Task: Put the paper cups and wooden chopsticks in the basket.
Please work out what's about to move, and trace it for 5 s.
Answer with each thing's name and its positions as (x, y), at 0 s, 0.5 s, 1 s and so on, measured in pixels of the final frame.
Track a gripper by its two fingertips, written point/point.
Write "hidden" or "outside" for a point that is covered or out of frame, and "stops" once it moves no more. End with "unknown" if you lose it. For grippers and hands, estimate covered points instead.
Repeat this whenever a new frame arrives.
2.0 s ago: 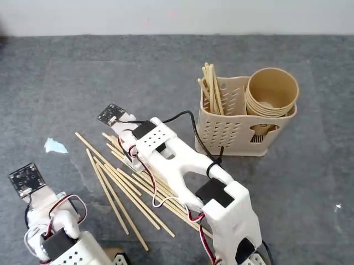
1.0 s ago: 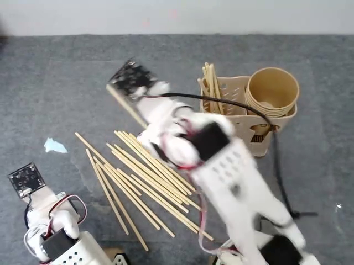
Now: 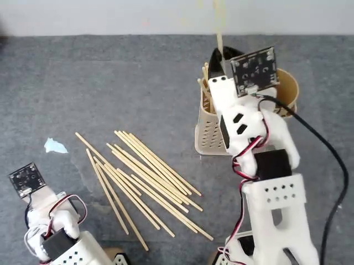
wooden chopstick: (221, 52) (216, 92) stops
wooden chopstick: (155, 163) (155, 163) (155, 163) (155, 163) (155, 163) (154, 160) (152, 154) (146, 138) (140, 126) (135, 114) (143, 95)
wooden chopstick: (159, 162) (159, 162) (159, 162) (159, 162) (159, 162) (159, 162) (158, 160) (155, 147) (149, 136) (142, 126) (149, 106)
wooden chopstick: (150, 162) (150, 162) (150, 162) (150, 162) (150, 162) (153, 162) (152, 159) (146, 144) (144, 136) (149, 143) (152, 142)
wooden chopstick: (165, 165) (165, 165) (165, 165) (165, 165) (165, 165) (165, 166) (164, 165) (161, 155) (158, 149) (163, 159) (169, 165)
wooden chopstick: (165, 180) (165, 180) (165, 180) (165, 180) (165, 180) (168, 178) (170, 176) (170, 168) (173, 169) (190, 191) (201, 203)
right gripper: (216, 49)/(225, 47) (217, 60)/(237, 57) (157, 126)/(173, 115) (154, 162)/(165, 152) (147, 167)/(159, 156) (149, 166)/(158, 158) (152, 162)/(158, 156) (148, 148)/(154, 142) (138, 131)/(145, 125) (125, 113)/(134, 107) (131, 90)/(142, 84)

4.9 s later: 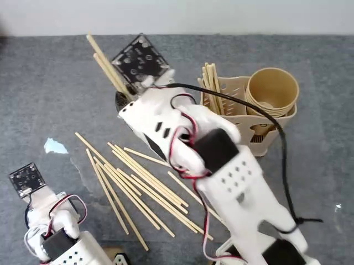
wooden chopstick: (131, 99) (191, 77) (225, 36) (218, 69) hidden (214, 95) stops
wooden chopstick: (137, 110) (195, 87) (226, 47) (219, 80) hidden (217, 95) stops
wooden chopstick: (152, 141) (153, 144) (148, 150) (148, 150) (148, 150) (148, 150) (148, 150) (147, 148) (146, 147) (145, 141) (164, 114)
wooden chopstick: (169, 165) (169, 165) (169, 165) (169, 165) (169, 165) (169, 165) (169, 165) (169, 165) (168, 165) (168, 163) (187, 144)
right gripper: (118, 93)/(129, 87) (183, 77)/(196, 72) (217, 32)/(230, 30) (218, 47)/(235, 44) (184, 88)/(203, 80) (156, 147)/(170, 138) (148, 165)/(160, 154) (148, 162)/(158, 153) (150, 158)/(157, 151) (151, 150)/(156, 145) (168, 128)/(175, 122)

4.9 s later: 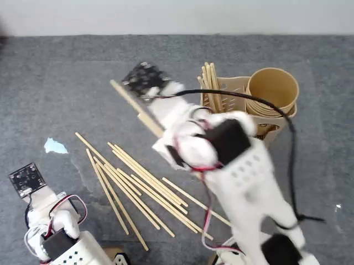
wooden chopstick: (155, 125) (197, 67) (235, 19) (225, 49) (221, 70) (216, 92) (213, 105) stops
wooden chopstick: (181, 156) (207, 94) (238, 41) (222, 63) (218, 83) (214, 102) (211, 113) stops
wooden chopstick: (144, 173) (144, 173) (144, 173) (144, 173) (144, 173) (144, 173) (144, 173) (144, 174) (142, 173) (141, 169) (138, 165)
wooden chopstick: (152, 175) (152, 175) (152, 175) (152, 175) (152, 175) (152, 175) (152, 175) (151, 176) (148, 176) (147, 173) (144, 168)
wooden chopstick: (150, 182) (150, 182) (150, 182) (150, 182) (150, 182) (150, 182) (150, 182) (150, 182) (149, 181) (148, 179) (146, 176)
wooden chopstick: (172, 207) (172, 207) (172, 207) (172, 207) (172, 207) (172, 207) (172, 207) (172, 207) (170, 208) (165, 209) (178, 213)
right gripper: (161, 140)/(168, 134) (195, 82)/(207, 77) (228, 19)/(241, 18) (217, 50)/(228, 49) (190, 99)/(201, 94) (163, 148)/(174, 138) (141, 178)/(152, 166) (130, 180)/(141, 168) (136, 174)/(143, 166) (137, 170)/(142, 165) (133, 165)/(138, 160)

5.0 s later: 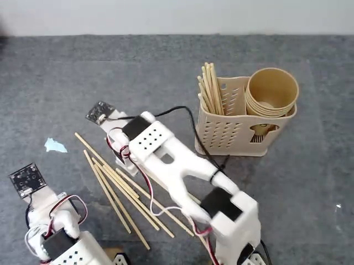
wooden chopstick: (138, 165) (137, 142) (148, 109) (199, 68) (219, 56) (219, 67) (214, 90) (213, 95) stops
wooden chopstick: (144, 168) (143, 147) (153, 114) (202, 73) (221, 62) (218, 73) (212, 96) (211, 100) stops
wooden chopstick: (146, 176) (144, 176) (142, 176) (142, 176) (142, 176) (142, 176) (142, 176) (142, 176) (141, 176) (140, 177) (139, 178)
right gripper: (133, 165)/(138, 160) (128, 140)/(136, 134) (137, 103)/(147, 97) (191, 62)/(203, 59) (213, 50)/(224, 48) (207, 63)/(221, 59) (193, 93)/(213, 87) (171, 151)/(187, 140) (160, 180)/(171, 170) (158, 188)/(165, 180) (155, 195)/(159, 189)

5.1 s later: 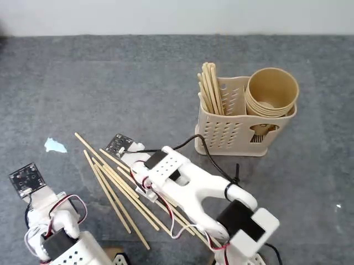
wooden chopstick: (138, 178) (140, 134) (153, 85) (211, 19) (228, 25) (223, 52) (220, 86) (220, 93) stops
wooden chopstick: (180, 218) (180, 175) (185, 126) (221, 46) (231, 51) (225, 71) (225, 88) (225, 92) stops
right gripper: (154, 197)/(158, 191) (158, 158)/(163, 152) (165, 109)/(174, 104) (208, 25)/(220, 22) (222, 32)/(232, 31) (221, 67)/(232, 65) (206, 88)/(224, 83) (173, 147)/(190, 136) (154, 185)/(166, 171) (133, 198)/(144, 185) (128, 206)/(139, 192)

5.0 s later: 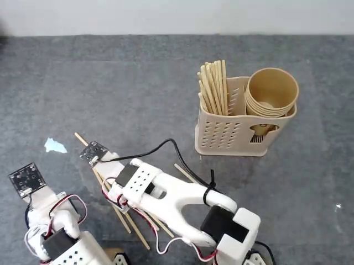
wooden chopstick: (107, 165) (106, 165) (106, 163) (121, 158) (129, 149) stops
wooden chopstick: (126, 194) (127, 190) (128, 188) (143, 181) stops
wooden chopstick: (138, 201) (140, 200) (142, 199) (151, 190) (169, 149) (203, 78) (220, 51) (217, 68) (215, 84) (213, 91) (213, 91)
wooden chopstick: (153, 203) (150, 205) (150, 204) (161, 200) (176, 157) (207, 86) (225, 58) (228, 71) (232, 85) (233, 90) (233, 90)
right gripper: (128, 206)/(139, 192) (131, 202)/(138, 191) (136, 197)/(139, 191) (136, 182)/(141, 176) (156, 141)/(165, 135) (194, 69)/(205, 65) (207, 54)/(220, 51) (197, 92)/(211, 86) (187, 131)/(203, 121) (182, 157)/(197, 146) (180, 176)/(193, 166)

